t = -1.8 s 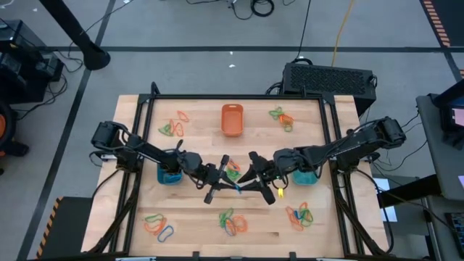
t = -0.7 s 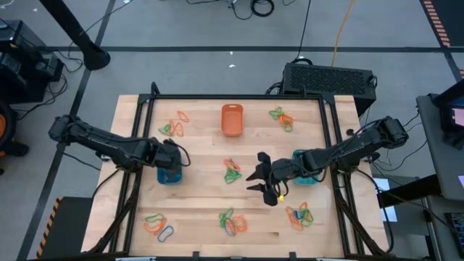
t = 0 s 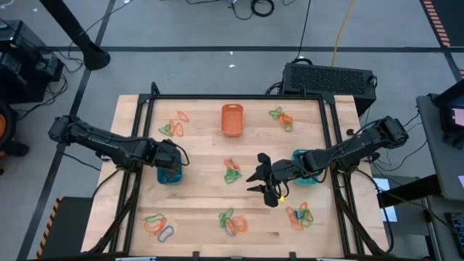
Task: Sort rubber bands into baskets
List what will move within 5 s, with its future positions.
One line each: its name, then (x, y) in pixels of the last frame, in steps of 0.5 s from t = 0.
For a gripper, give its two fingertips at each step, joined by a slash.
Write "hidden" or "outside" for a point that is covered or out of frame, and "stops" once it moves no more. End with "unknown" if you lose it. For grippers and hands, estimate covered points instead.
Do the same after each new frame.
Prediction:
robot's left gripper: (168, 159)/(169, 160) (165, 157)/(167, 160) (164, 160)/(167, 163) (186, 170)/(188, 174) (182, 207)/(183, 210) (172, 228)/(173, 232) (168, 223)/(169, 227) (168, 224)/(170, 229) (169, 226)/(170, 229) (178, 226)/(178, 226) (175, 230)/(175, 231)

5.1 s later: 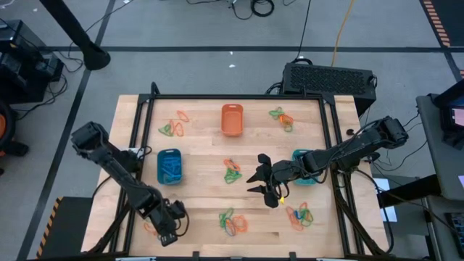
robot's left gripper: (175, 230)/(175, 232) (172, 229)/(173, 236) (170, 234)/(171, 240) (172, 234)/(173, 240) (172, 236)/(172, 237) (181, 222)/(181, 222) (182, 178)/(182, 178) (172, 174)/(172, 174) (171, 173)/(173, 177) (197, 175)/(199, 180) (221, 203)/(220, 208)

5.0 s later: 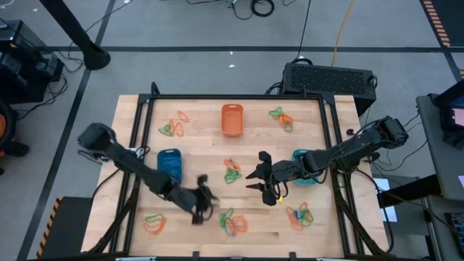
blue rubber band: (230, 227) (230, 227) (230, 227) (230, 227) (230, 226) (227, 217) (215, 199) hidden hidden hidden hidden
green rubber band: (226, 217) (226, 217) (226, 217) (226, 217) (226, 217) (225, 213) (221, 207) stops
robot's left gripper: (221, 203)/(220, 208) (228, 232)/(226, 237) (230, 230)/(228, 235) (228, 231)/(226, 235) (229, 232)/(229, 233) (231, 219)/(231, 219) (214, 196)/(214, 196) (174, 169)/(174, 169) (170, 167)/(170, 167) (173, 162)/(173, 164) (175, 160)/(176, 166)

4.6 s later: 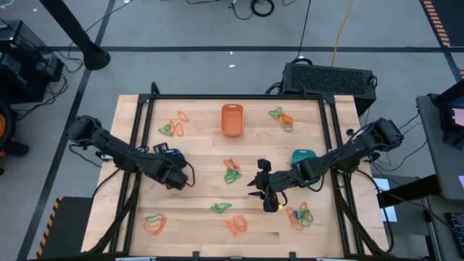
robot's left gripper: (172, 161)/(173, 163) (178, 160)/(179, 165) (218, 182)/(217, 189) (222, 187)/(221, 194) stops
robot's right gripper: (249, 193)/(248, 186) (249, 194)/(249, 186) (281, 223)/(282, 217) (290, 214)/(294, 209) (291, 213)/(295, 208) (294, 215)/(298, 210) (295, 214)/(297, 212) (295, 213)/(295, 213) (291, 215)/(291, 214) (291, 215)/(291, 214) (292, 216)/(294, 211)

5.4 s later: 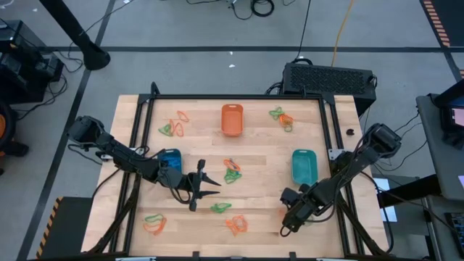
robot's right gripper: (290, 214)/(292, 210) (290, 215)/(293, 210) (292, 216)/(294, 211) (291, 214)/(294, 210) (289, 212)/(293, 209) (291, 212)/(295, 208) (294, 211)/(295, 211) (291, 207)/(291, 207) (289, 205)/(289, 205) (291, 210)/(293, 205) (294, 214)/(296, 208)

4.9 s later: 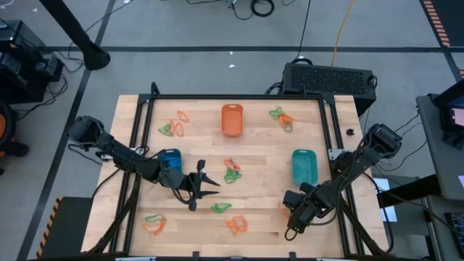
blue rubber band: hidden hidden hidden hidden hidden (251, 200) (254, 197) (255, 196) (253, 194) (250, 193) (246, 190)
robot's left gripper: (221, 186)/(219, 193) (221, 186)/(219, 193) (222, 186)/(221, 193) (241, 182)/(241, 186) (254, 193)/(253, 197) (253, 194)/(252, 199) (252, 194)/(252, 199) (252, 199)/(251, 205) (253, 196)/(252, 202) (255, 196)/(254, 201) (254, 197)/(254, 197)
robot's right gripper: (293, 214)/(295, 208) (296, 213)/(296, 208) (289, 201)/(289, 201) (257, 198)/(257, 198) (253, 196)/(253, 196) (255, 200)/(255, 200) (255, 200)/(255, 200) (255, 200)/(255, 200) (253, 197)/(253, 197) stops

